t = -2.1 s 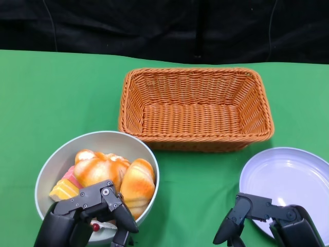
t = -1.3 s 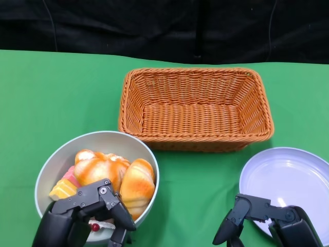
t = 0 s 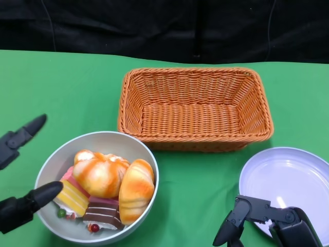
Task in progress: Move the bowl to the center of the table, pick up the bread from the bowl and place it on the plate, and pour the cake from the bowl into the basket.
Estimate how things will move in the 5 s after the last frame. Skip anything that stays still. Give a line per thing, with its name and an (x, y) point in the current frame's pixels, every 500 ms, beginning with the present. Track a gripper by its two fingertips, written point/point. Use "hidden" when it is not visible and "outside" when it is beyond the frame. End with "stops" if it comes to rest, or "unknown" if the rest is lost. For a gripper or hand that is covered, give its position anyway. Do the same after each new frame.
pale grey bowl: (97, 188) (97, 188) (101, 188) (106, 189) (122, 191) (140, 192) (157, 192) (175, 192) (181, 192) stops
striped croissant: (102, 174) (102, 174) (106, 175) (109, 175) (125, 177) (140, 178) (157, 178) (171, 179) (176, 180) (175, 180) (177, 173)
golden croissant: (137, 191) (137, 191) (141, 191) (146, 192) (163, 194) (181, 194) (198, 196) (215, 193) (220, 191) stops
yellow cake slice: (69, 200) (69, 200) (73, 201) (77, 202) (93, 205) (109, 206) (124, 205) (140, 207) (147, 210) stops
chocolate cake slice: (102, 216) (102, 216) (107, 217) (112, 218) (128, 220) (145, 222) (160, 222) (178, 222) (186, 222) stops
salmon pink cake slice: (77, 182) (77, 182) (81, 183) (85, 184) (100, 186) (115, 188) (131, 186) (145, 188) (151, 190) stops
bright pink cake slice: (105, 194) (105, 194) (110, 195) (114, 195) (130, 197) (147, 198) (162, 198) (178, 198) (184, 198) stops
left gripper: (62, 185)/(46, 116) (36, 181)/(6, 122) (41, 186)/(19, 138) (45, 191)/(33, 153) (62, 189)/(53, 162) (79, 180)/(74, 167) (97, 172)/(93, 164) (116, 173)/(112, 167) (126, 177)/(120, 171) (130, 186)/(118, 172) (124, 189)/(108, 163)
right gripper: (229, 236)/(214, 245) (230, 236)/(214, 244) (231, 235)/(216, 243) (233, 233)/(217, 242) (233, 229)/(216, 233) (231, 221)/(213, 212) (203, 229)/(191, 166) (181, 225)/(163, 153) (177, 211)/(155, 149) (175, 210)/(153, 160) (175, 201)/(159, 168)

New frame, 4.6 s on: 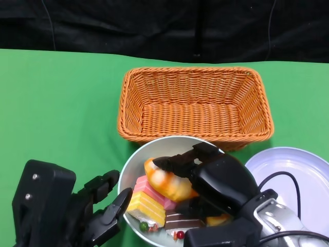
striped croissant: (174, 180) (178, 171) (182, 161) (205, 143) (252, 142) (283, 170) (296, 184) (291, 182) (275, 186) (279, 192) (279, 193)
left gripper: (131, 189)/(118, 171) (122, 189)/(106, 161) (115, 190)/(97, 153) (115, 193)/(97, 154) (117, 195)/(99, 152) (116, 197)/(100, 154) (118, 198)/(101, 155) stops
right gripper: (175, 208)/(153, 162) (174, 199)/(160, 170) (177, 189)/(168, 173) (202, 174)/(193, 156) (247, 169)/(236, 148) (273, 191)/(262, 164) (276, 202)/(270, 155) (270, 188)/(275, 135) (265, 183)/(269, 132) (242, 187)/(241, 132) (208, 208)/(193, 144)

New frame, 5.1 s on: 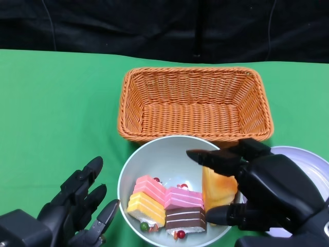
pale grey bowl: (181, 192) (181, 192) (193, 191) (186, 192) (183, 193) stops
golden croissant: (220, 191) (220, 191) (217, 190) (215, 198) (215, 194) (218, 182) (223, 166) (257, 150) (300, 157) (314, 175) (312, 191)
yellow cake slice: (147, 211) (147, 211) (157, 208) (150, 203) stops
chocolate cake slice: (186, 222) (186, 222) (193, 221) (181, 222) (179, 222) (183, 220) (193, 213) (197, 210) stops
salmon pink cake slice: (151, 190) (151, 190) (158, 187) stops
bright pink cake slice: (184, 198) (184, 198) (189, 196) (184, 197) (180, 197) (178, 195) (185, 191) (188, 189) stops
right gripper: (206, 216)/(187, 152) (209, 229)/(181, 174) (208, 219)/(181, 191) (198, 217)/(188, 210) (197, 206)/(194, 208) (202, 189)/(200, 191) (211, 174)/(209, 174) (250, 156)/(245, 155) (284, 155)/(276, 153) (286, 170)/(277, 157) (278, 188)/(268, 159)

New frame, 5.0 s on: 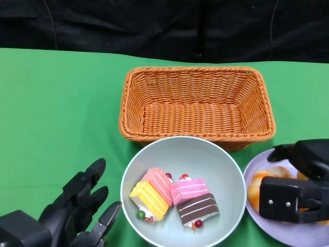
pale grey bowl: (183, 193) (183, 193) (183, 193) (183, 193) (183, 193) (183, 193) (183, 190) (184, 188) (184, 195) (175, 180) (174, 136)
yellow cake slice: (149, 201) (149, 201) (149, 201) (149, 201) (149, 201) (149, 201) (150, 198) (153, 194) (150, 196) (141, 181) (143, 145)
chocolate cake slice: (197, 210) (197, 210) (197, 210) (197, 210) (197, 210) (197, 210) (199, 204) (199, 205) (196, 218) (190, 202) (196, 160)
salmon pink cake slice: (158, 185) (158, 185) (158, 185) (158, 185) (158, 185) (158, 185) (158, 181) (161, 178) (160, 184) (151, 168) (152, 130)
bright pink cake slice: (188, 189) (188, 189) (188, 189) (188, 189) (188, 189) (188, 189) (189, 184) (192, 184) (192, 193) (184, 178) (188, 136)
left gripper: (120, 202)/(104, 159) (120, 203)/(104, 160) (119, 206)/(103, 156) (114, 228)/(123, 163) (128, 245)/(155, 195) (139, 246)/(171, 225) (142, 246)/(174, 236) (145, 245)/(168, 237) (139, 246)/(157, 243) (131, 236)/(148, 226) (136, 199)/(148, 184)
right gripper: (278, 188)/(268, 159) (265, 176)/(262, 129) (252, 167)/(259, 104) (247, 167)/(252, 120) (251, 171)/(249, 140) (253, 173)/(250, 144) (251, 173)/(249, 144) (250, 171)/(248, 143) (252, 169)/(250, 142) (272, 161)/(266, 138) (278, 196)/(261, 196)

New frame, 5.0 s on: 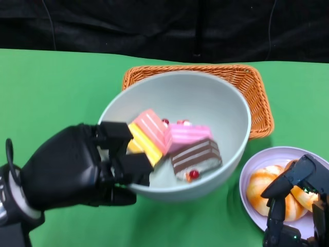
pale grey bowl: (174, 136) (182, 110) (190, 85) (195, 65) (186, 67) (177, 70) (177, 74) (182, 98) (179, 139) (160, 172) (144, 194)
yellow cake slice: (143, 145) (152, 132) hidden hidden hidden hidden hidden hidden (162, 86) stops
chocolate cake slice: (196, 160) (202, 118) hidden hidden hidden hidden hidden hidden (165, 110) stops
salmon pink cake slice: (152, 130) (163, 122) hidden hidden hidden hidden hidden hidden (177, 96) stops
bright pink cake slice: (188, 136) (189, 114) hidden hidden hidden (156, 129) hidden hidden (150, 117) stops
left gripper: (136, 199)/(148, 184) (164, 162)/(166, 123) (177, 123)/(166, 87) (183, 91)/(163, 58) (163, 88)/(153, 58) (143, 84)/(143, 59) (143, 90)/(141, 65) (155, 124)/(151, 89) (150, 182)/(159, 141) (129, 223)/(146, 205) (116, 246)/(138, 236)
right gripper: (278, 196)/(261, 196) (269, 206)/(256, 211) (269, 213)/(255, 218) (268, 219)/(254, 224) stops

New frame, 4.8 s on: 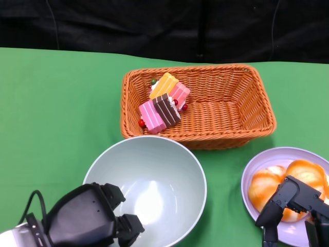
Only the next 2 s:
left gripper: (116, 246)/(131, 244) (117, 246)/(149, 224) (115, 246)/(163, 202) (117, 233)/(164, 184) (132, 198)/(156, 180)
right gripper: (270, 220)/(256, 225) (266, 222)/(252, 226) (256, 219)/(241, 223) (239, 214)/(221, 220) (225, 214)/(205, 223)

